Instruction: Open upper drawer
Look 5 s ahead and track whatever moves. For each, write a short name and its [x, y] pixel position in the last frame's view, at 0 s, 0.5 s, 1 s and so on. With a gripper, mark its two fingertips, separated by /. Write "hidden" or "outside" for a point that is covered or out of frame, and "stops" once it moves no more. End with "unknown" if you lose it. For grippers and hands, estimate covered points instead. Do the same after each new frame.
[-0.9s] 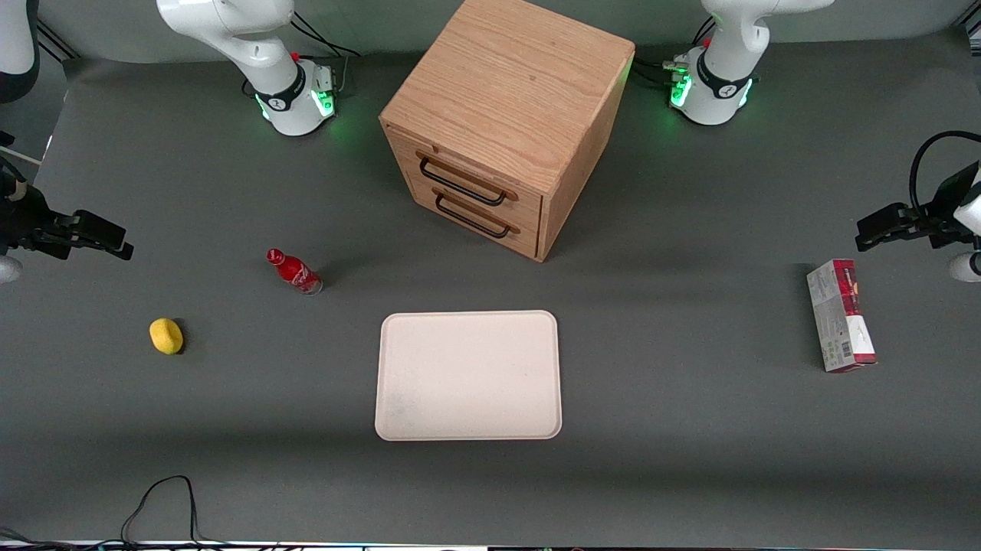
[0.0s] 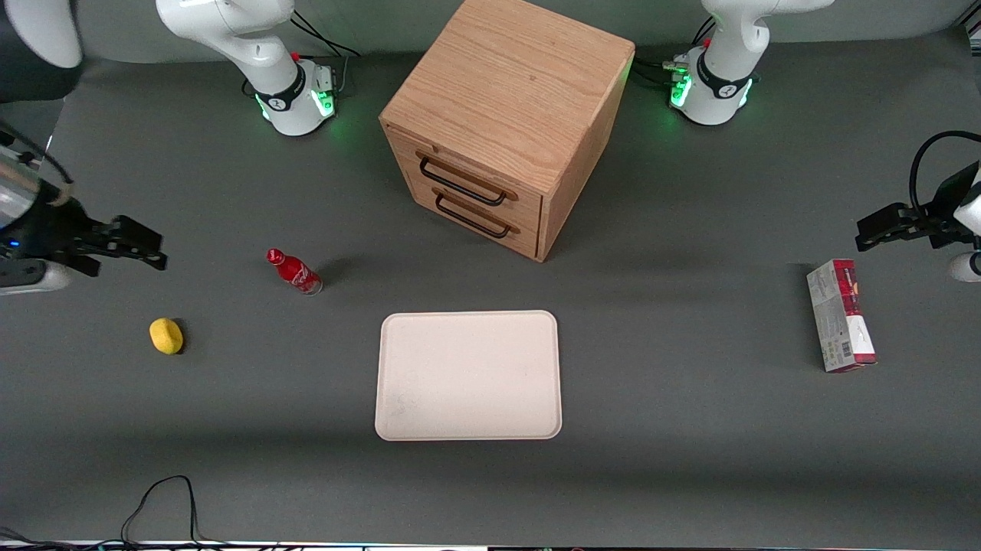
gripper: [102, 271]/[163, 265] [242, 261]/[303, 238] [364, 223]/[410, 183] [417, 206]/[443, 158] [425, 205]/[444, 156] [425, 202]/[447, 154] [435, 210]/[458, 165] [441, 222]/[463, 179] [442, 232]/[463, 191] [440, 235]/[462, 194] [424, 252]/[449, 212]

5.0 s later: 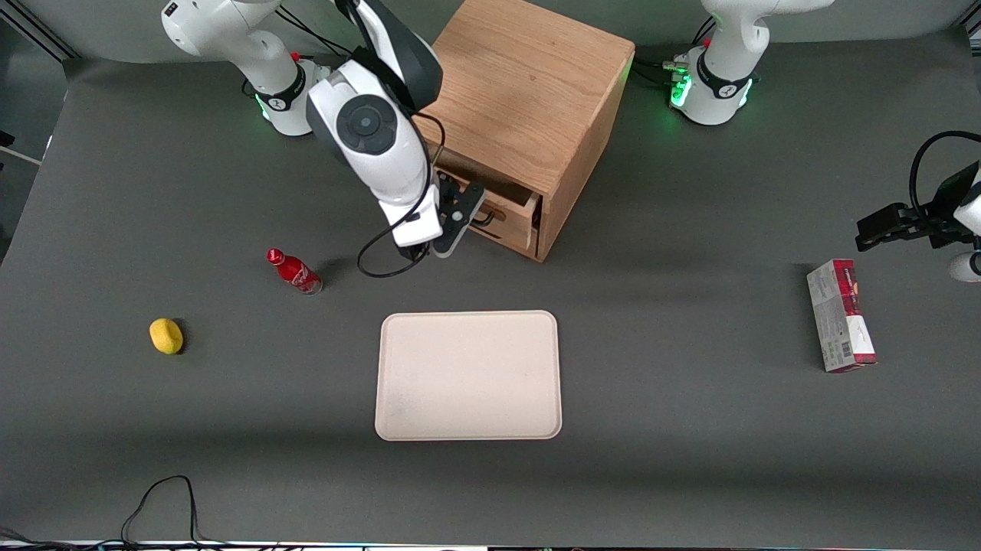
wooden upper drawer with black handle: [486, 144] [469, 170] [455, 194] [445, 210] [441, 216] [437, 223] stops
gripper: [425, 251]/[450, 211] [407, 281]/[435, 242] [384, 303]/[415, 264] [365, 319]/[397, 281] [350, 334]/[383, 295] [344, 332]/[379, 291] [294, 324]/[340, 283] [170, 296]/[234, 275] [86, 288]/[148, 281] [61, 265]/[118, 261] [72, 264]/[131, 260]

